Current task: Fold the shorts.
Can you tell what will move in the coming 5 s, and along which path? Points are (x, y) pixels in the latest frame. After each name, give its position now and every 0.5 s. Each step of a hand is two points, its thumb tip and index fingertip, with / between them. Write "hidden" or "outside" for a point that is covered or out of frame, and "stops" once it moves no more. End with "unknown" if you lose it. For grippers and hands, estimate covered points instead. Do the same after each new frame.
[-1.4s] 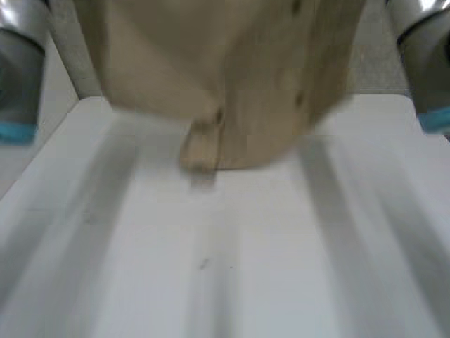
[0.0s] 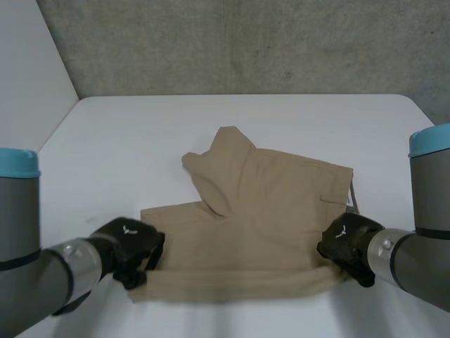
khaki shorts: (246, 225) (255, 75) (231, 149) (232, 224) (232, 240) (232, 241) (233, 235) (234, 229) (236, 222) (236, 222) (243, 192)
left black-gloved robot hand: (143, 279)/(150, 269) outside (151, 234)/(157, 224) (142, 299)/(150, 292) (148, 217)/(161, 188) (159, 186)/(165, 171) (158, 221)/(164, 204) (154, 267)/(163, 240) (150, 313)/(162, 276) (167, 333)/(186, 287) (163, 159)/(169, 146)
right black-gloved robot hand: (337, 266)/(325, 255) outside (300, 204)/(290, 193) (321, 259)/(310, 249) (322, 270)/(311, 260) (321, 273)/(310, 263) (323, 263)/(312, 250) (325, 248)/(314, 231) (328, 234)/(317, 213) (329, 232)/(319, 212) (328, 175)/(319, 159)

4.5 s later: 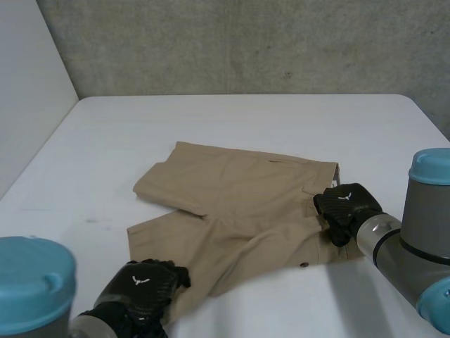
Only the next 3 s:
khaki shorts: (236, 222) (243, 192) (246, 183) (247, 177) (253, 177) (261, 185) (234, 192)
left black-gloved robot hand: (167, 333)/(186, 287) (163, 159)/(169, 146) (171, 135)/(181, 92) (175, 157)/(187, 97) (173, 207)/(184, 148) (169, 182)/(179, 118) (170, 149)/(179, 84)
right black-gloved robot hand: (329, 232)/(319, 212) (328, 175)/(319, 159) (321, 142)/(311, 98) (321, 161)/(311, 110) (330, 197)/(322, 178) (319, 149)/(309, 127) (245, 163)/(219, 105)

